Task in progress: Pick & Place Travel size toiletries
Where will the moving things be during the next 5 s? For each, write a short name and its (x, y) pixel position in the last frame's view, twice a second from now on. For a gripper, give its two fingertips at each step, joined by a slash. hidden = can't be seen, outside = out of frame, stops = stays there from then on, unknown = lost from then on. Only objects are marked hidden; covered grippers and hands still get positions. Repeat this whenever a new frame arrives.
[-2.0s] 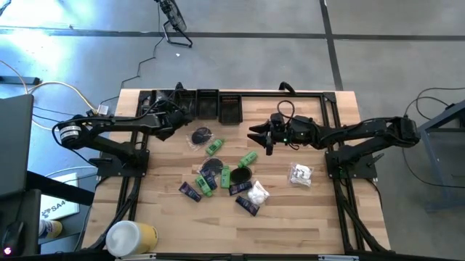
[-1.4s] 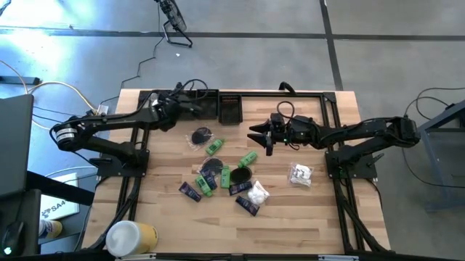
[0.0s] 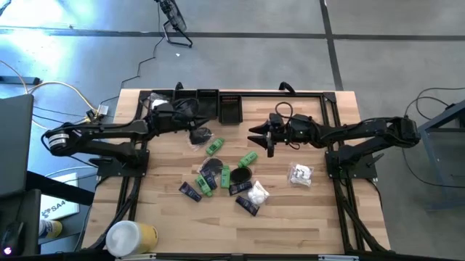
robot's left gripper: (209, 119)/(209, 120) (202, 126)/(202, 127) (197, 129)/(197, 130) (197, 128)/(197, 129) stops
robot's right gripper: (248, 137)/(249, 131) (248, 132)/(249, 127) (249, 137)/(250, 131) (253, 141)/(253, 134) (254, 138)/(254, 130) (252, 140)/(254, 125) (249, 154)/(248, 139) (250, 165)/(249, 152) (251, 166)/(249, 154) (250, 164)/(249, 153) (249, 163)/(248, 153)

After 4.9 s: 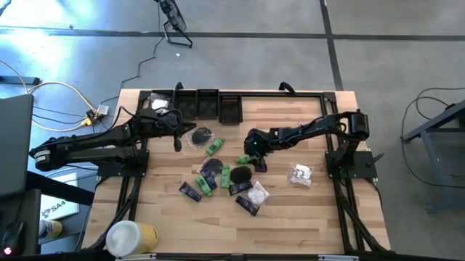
small green bottle: (246, 159) (245, 159) (245, 158) (244, 155) (243, 151) (240, 144) (235, 134) stops
robot's left gripper: (196, 124)/(196, 125) (196, 124)/(196, 125) (196, 124)/(196, 125) (196, 124)/(196, 125) (196, 124)/(196, 125) (195, 119)/(196, 123) (197, 115)/(201, 124) (209, 120)/(211, 132) (217, 124)/(217, 136) (225, 124)/(227, 136) (229, 125)/(230, 137)
robot's right gripper: (249, 163)/(248, 153) (248, 162)/(247, 153) (248, 162)/(247, 153) (247, 160)/(247, 154) (246, 159)/(246, 152) (240, 144)/(241, 137) (237, 137)/(238, 130) stops

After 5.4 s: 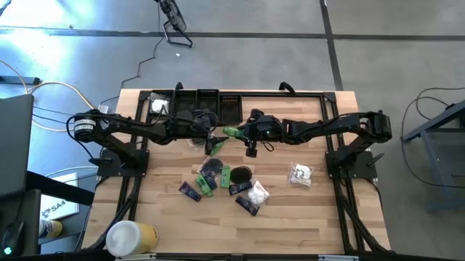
robot's left gripper: (228, 126)/(229, 138) (228, 127)/(229, 139) (228, 127)/(229, 139) (228, 128)/(229, 139) (228, 131)/(229, 136) (228, 131)/(229, 135) (228, 131)/(228, 135) (228, 131)/(228, 135) (228, 131)/(228, 135) (228, 131)/(228, 135) (226, 123)/(227, 127)
robot's right gripper: (236, 137)/(237, 129) (238, 138)/(239, 131) (237, 139)/(238, 132) (237, 139)/(238, 132) (237, 139)/(238, 132) (237, 139)/(238, 132) (237, 140)/(238, 131) (238, 142)/(240, 128) (251, 140)/(254, 128) (254, 144)/(256, 139) (254, 144)/(254, 144)

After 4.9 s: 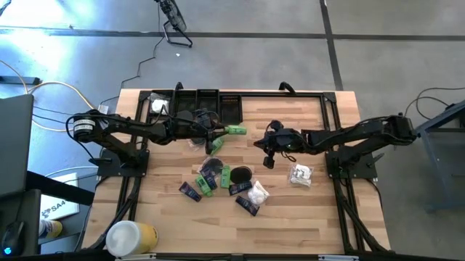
small green bottle: (235, 130) (223, 117) (211, 104) (206, 101) (207, 105) (207, 107) stops
robot's left gripper: (227, 127)/(228, 131) (216, 108)/(219, 111) (204, 103)/(208, 105) (202, 103)/(206, 104) (202, 103)/(207, 105) (206, 104)/(209, 106) (216, 110)/(216, 110) (216, 110)/(216, 110) (218, 112)/(218, 113) (223, 121)/(223, 121) (224, 136)/(224, 136)

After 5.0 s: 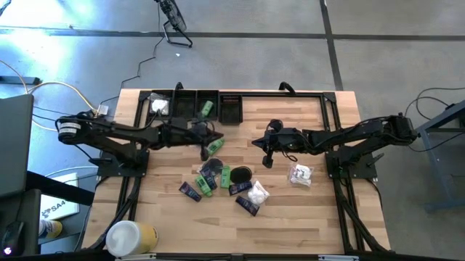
clear bag of white cotton balls: (301, 175) (301, 175) (301, 175) (301, 175) (301, 175) (301, 175) (301, 175) (296, 174) (276, 167) (264, 162) (260, 161)
robot's left gripper: (224, 136)/(224, 136) (223, 139)/(223, 139) (218, 139)/(218, 139) (208, 138)/(208, 138) stops
robot's right gripper: (252, 143)/(252, 143) (251, 142)/(251, 142) (250, 141)/(250, 141) (250, 142)/(250, 142) (269, 151)/(269, 151) (294, 163)/(294, 163) (307, 172)/(307, 172) (296, 173)/(296, 173) (277, 163)/(277, 163) (262, 158)/(262, 158) (260, 154)/(260, 154)

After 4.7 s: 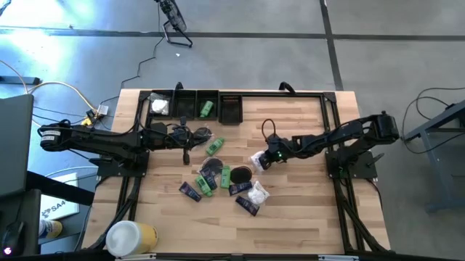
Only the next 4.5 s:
robot's right gripper: (261, 156)/(261, 156) (260, 154)/(260, 154) (278, 157)/(278, 157) (280, 156)/(280, 156) (281, 155)/(283, 154) (277, 157)/(286, 153) (274, 159)/(283, 156) (270, 156)/(279, 153) (265, 160)/(274, 156) (262, 161)/(269, 158)

